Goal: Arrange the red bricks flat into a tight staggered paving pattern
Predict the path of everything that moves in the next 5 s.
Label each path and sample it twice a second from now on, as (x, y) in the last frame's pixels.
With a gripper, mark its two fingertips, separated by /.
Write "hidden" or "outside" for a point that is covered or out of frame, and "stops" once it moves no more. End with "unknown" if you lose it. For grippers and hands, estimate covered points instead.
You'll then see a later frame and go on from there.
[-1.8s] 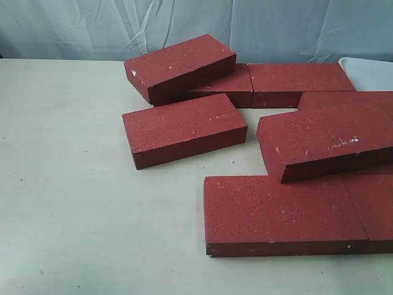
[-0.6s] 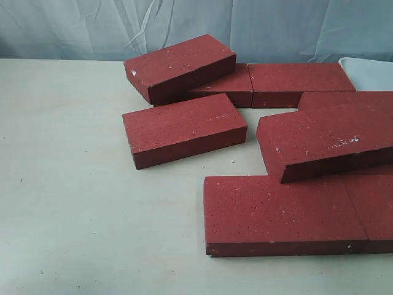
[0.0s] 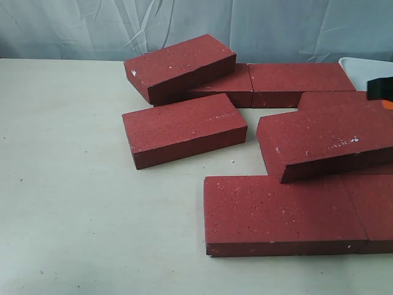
red brick with white specks: (334, 140) (334, 140) (334, 140) (334, 140) (334, 140) (334, 140) (335, 141) (338, 146) (342, 151) (345, 154) (346, 154)
robot's right gripper: (388, 104)/(388, 104) (315, 87)/(315, 87) (243, 83)/(243, 83) (245, 101)/(245, 101) (252, 116)/(252, 116) (267, 103)/(267, 103) (271, 116)/(271, 116) (285, 135)/(285, 135) (275, 134)/(275, 134) (253, 112)/(253, 112) (228, 102)/(228, 102)

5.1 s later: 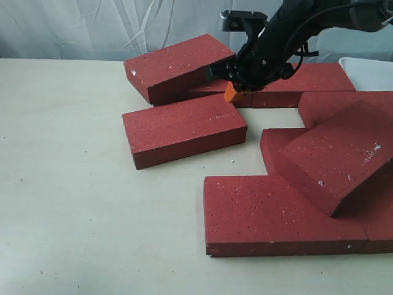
red brick: (185, 130) (185, 130) (185, 130) (185, 130) (185, 130) (185, 130) (185, 130) (185, 130) (183, 126) (182, 120) (182, 120)
robot's left gripper: outside outside outside outside outside outside (65, 147)/(66, 147) (144, 166)/(144, 166) (134, 151)/(135, 151) (125, 127)/(125, 127) (78, 114)/(78, 114)
robot's right gripper: (228, 100)/(228, 100) (229, 96)/(229, 96) (229, 96)/(229, 96) (233, 117)/(233, 117) (229, 119)/(229, 119) (230, 122)/(230, 122) (227, 104)/(227, 104) (227, 95)/(227, 95) (227, 95)/(227, 95) (224, 97)/(224, 97) (226, 101)/(226, 101)

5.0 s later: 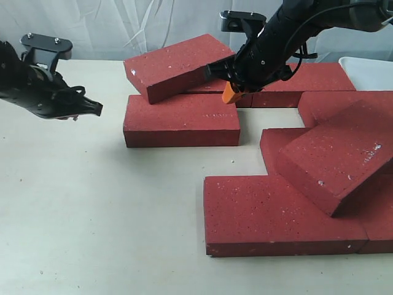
red brick: (182, 120) (182, 120) (185, 119) (187, 119) (187, 119) (187, 119) (193, 118) (201, 118) (219, 117) (223, 117) (238, 117)
robot's left gripper: (78, 114)/(78, 114) (102, 124)/(102, 124) (124, 116)/(125, 116) (127, 105)/(127, 105) (103, 117)/(103, 117) (111, 122)/(112, 122) (133, 122)/(134, 122) (143, 115)/(143, 115) (164, 117)/(164, 116) (155, 128)/(155, 128) (181, 128)/(182, 128)
robot's right gripper: (226, 101)/(226, 101) (226, 103)/(226, 103) (227, 104)/(227, 104) (227, 104)/(227, 104) (228, 105)/(228, 105) (229, 107)/(229, 107) (229, 108)/(229, 108) (229, 108)/(229, 108) (230, 111)/(230, 111) stops

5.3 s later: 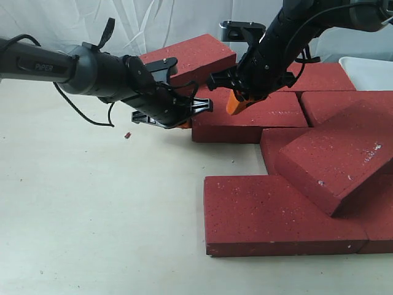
red brick: (249, 117) (257, 117) stops
robot's left gripper: (193, 125)/(193, 125) (201, 130)/(201, 130) (171, 126)/(172, 125) (132, 130)/(133, 130) (96, 151)/(96, 151) (43, 176)/(43, 177) (40, 178)/(40, 178) (51, 175)/(51, 175) (100, 148)/(100, 148) (212, 129)/(212, 129) (261, 139)/(262, 139)
robot's right gripper: (230, 113)/(230, 113) (230, 112)/(230, 112) (230, 95)/(230, 95) (265, 79)/(265, 79) (316, 83)/(316, 83) outside (390, 193)/(390, 193) (311, 193)/(311, 193) (344, 127)/(344, 127) outside outside

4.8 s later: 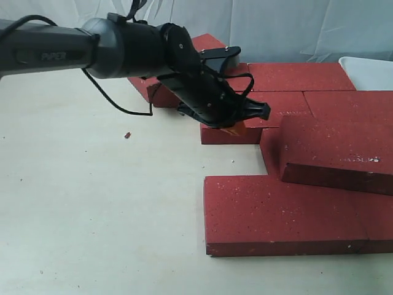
red brick with white specks: (351, 153) (351, 153) (335, 151) (300, 145) (294, 144) (270, 137) (213, 126) (198, 138) (182, 144) (141, 134) (121, 149)
robot's left gripper: (246, 133)/(246, 133) (271, 143)/(271, 143) (259, 145)/(259, 145) (225, 148)/(226, 148) (223, 145)/(224, 145) (203, 131)/(203, 131) (138, 107)/(138, 107) (128, 142)/(128, 142) (126, 154)/(126, 155) (80, 135)/(80, 135) (53, 140)/(53, 140)
robot's right gripper: outside outside outside (369, 144)/(369, 144) (384, 155)/(384, 155) (338, 150)/(338, 150) (271, 139)/(271, 139) (257, 144)/(257, 144) (254, 156)/(254, 156) (212, 142)/(212, 142) (181, 167)/(181, 167)

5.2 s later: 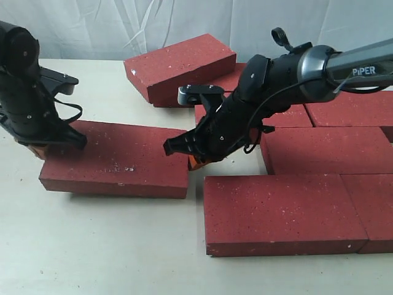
red brick with white specks: (117, 159) (132, 162) (138, 161) (137, 163) (138, 164) (138, 163) stops
robot's left gripper: (55, 158)/(55, 158) (73, 168)/(73, 169) (80, 165)/(81, 165) (72, 168)/(72, 168) (75, 170)/(75, 170) (55, 160)/(55, 160) (43, 152)/(44, 152) (54, 151)/(54, 151) (57, 153)/(57, 153) (57, 153)/(57, 153) (67, 172)/(67, 172)
robot's right gripper: (182, 170)/(182, 170) (196, 172)/(196, 172) (201, 138)/(201, 138) (203, 132)/(203, 132) (190, 150)/(190, 150) (192, 149)/(192, 149) (189, 145)/(189, 145) (183, 203)/(183, 203) (183, 199)/(183, 199) (184, 190)/(184, 190) (206, 179)/(206, 179)

